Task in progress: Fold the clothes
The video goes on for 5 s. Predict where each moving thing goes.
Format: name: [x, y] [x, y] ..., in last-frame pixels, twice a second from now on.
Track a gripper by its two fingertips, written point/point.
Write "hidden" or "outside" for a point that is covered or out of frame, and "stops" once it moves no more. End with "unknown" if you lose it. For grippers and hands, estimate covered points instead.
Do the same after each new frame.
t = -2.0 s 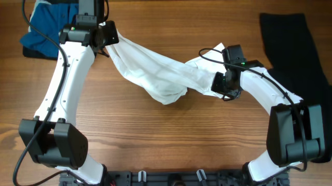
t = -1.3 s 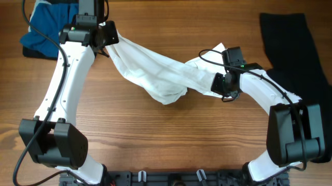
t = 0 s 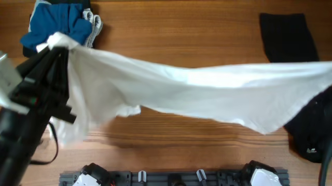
white t-shirt: [179, 90] [200, 94] [198, 82] [194, 80] [191, 78] [190, 78] [190, 78] [190, 78] [190, 78] [186, 77] [185, 77]
robot's left gripper: [74, 49]/[74, 49] [81, 40]/[81, 40] [121, 8]/[121, 8] [137, 7]/[138, 7] [122, 3]/[125, 3] [110, 24]/[120, 24] [106, 61]/[116, 60] [117, 69]/[120, 69] [116, 67]/[116, 67] [91, 46]/[93, 46] [101, 58]/[116, 59]
robot's right gripper: outside outside [282, 28]/[282, 28] [244, 19]/[244, 19] [242, 17]/[248, 19] [250, 9]/[272, 19] [249, 21]/[273, 30] stops

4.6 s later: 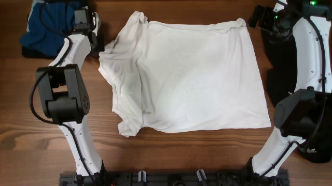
robot's left gripper: [91, 45]/[93, 45] [100, 60]/[117, 60] [108, 101]/[121, 97] [113, 114]/[124, 110] [92, 109]/[92, 109] [73, 110]/[94, 96] [90, 120]/[111, 107] [118, 137]/[129, 128] [121, 139]/[129, 132] [125, 131]/[125, 131] [129, 128]/[129, 128]
robot's right gripper: [249, 22]/[273, 30] [249, 24]/[274, 33] [254, 29]/[281, 37] [254, 29]/[281, 37] [254, 29]/[281, 37] [253, 33]/[280, 41] [268, 54]/[298, 69] [246, 65]/[269, 79] [244, 64]/[267, 78] stops

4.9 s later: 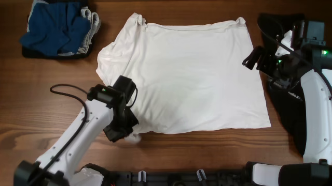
white t-shirt: [183, 78] [184, 76] [184, 74] [185, 72] [185, 72] [184, 72] [183, 71] [183, 70] [183, 70] [183, 73] [183, 75]
robot's left gripper: [127, 136]/[127, 136] [127, 92]/[129, 91] [121, 94]/[138, 89] [130, 104]/[148, 104] [135, 104]/[143, 103] [134, 97]/[134, 97] [115, 85]/[115, 85] [106, 84]/[106, 84] [106, 84]/[106, 84] [109, 86]/[109, 86] [116, 100]/[116, 100]
robot's right gripper: [244, 63]/[267, 77] [244, 62]/[267, 76] [244, 61]/[267, 75] [244, 61]/[267, 74] [244, 60]/[268, 73] [243, 66]/[267, 80] [245, 97]/[266, 111] [246, 112]/[264, 127] [246, 118]/[257, 128] [258, 111]/[258, 111] [277, 107]/[277, 107]

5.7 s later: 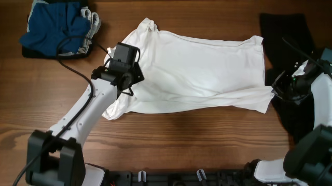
robot's left gripper: [132, 74]/[132, 74] [124, 61]/[124, 61] [118, 56]/[118, 56] [121, 54]/[121, 54] [111, 60]/[131, 52] [113, 56]/[140, 52] [121, 22]/[148, 19] [133, 14]/[154, 13] [136, 23]/[153, 23] [142, 24]/[142, 24] [131, 20]/[131, 20]
robot's right gripper: [273, 91]/[274, 91] [270, 89]/[270, 89] [275, 82]/[275, 82] [260, 76]/[260, 76] [250, 74]/[263, 82] [245, 47]/[266, 54] [239, 33]/[262, 39] [240, 36]/[264, 42] [239, 38]/[263, 43] [239, 34]/[263, 39] [236, 33]/[259, 38]

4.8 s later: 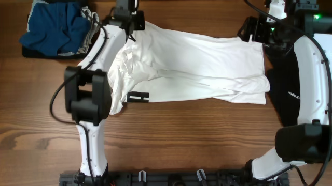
white t-shirt: [182, 67] [184, 70] [185, 71] [185, 71] [185, 68] [182, 82] [181, 85] stops
robot's left gripper: [135, 18]/[135, 18] [137, 32]/[137, 32] [137, 35]/[137, 35] [137, 35]/[137, 35] [129, 35]/[129, 35] [125, 59]/[126, 59] [118, 72]/[133, 73] [103, 66]/[125, 63] [96, 65]/[118, 60] [96, 66]/[118, 61] [96, 68]/[118, 63]
robot's right gripper: [238, 33]/[262, 39] [236, 25]/[255, 29] [238, 34]/[255, 38] [245, 37]/[247, 38] [265, 33]/[265, 33] [257, 57]/[257, 57] [253, 76]/[260, 79] [244, 82]/[264, 89] [249, 87]/[263, 91] [247, 86]/[262, 91] [249, 78]/[269, 84]

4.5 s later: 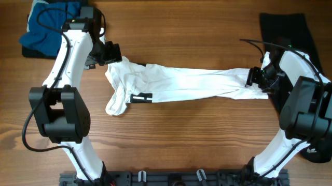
white t-shirt: [183, 85] [183, 85] [183, 85] [182, 85] [181, 85] [183, 83] [171, 84] [163, 85] stops
robot's left gripper: [96, 66]/[118, 61] [96, 68]/[118, 63] [96, 68]/[118, 63] [96, 69]/[118, 64] [96, 69]/[118, 64] [91, 67]/[113, 62] [83, 66]/[104, 59] [82, 66]/[104, 58] [82, 66]/[105, 58] [104, 71]/[125, 68] [115, 86]/[133, 85]
robot's right gripper: [247, 86]/[262, 91] [249, 78]/[269, 84] [247, 79]/[267, 85] [253, 80]/[254, 80] [248, 82]/[250, 84] [258, 72]/[259, 72] [223, 72]/[224, 72] [183, 76]/[190, 76] [173, 68]/[184, 68] [192, 65]/[205, 66] [192, 65]/[207, 66]

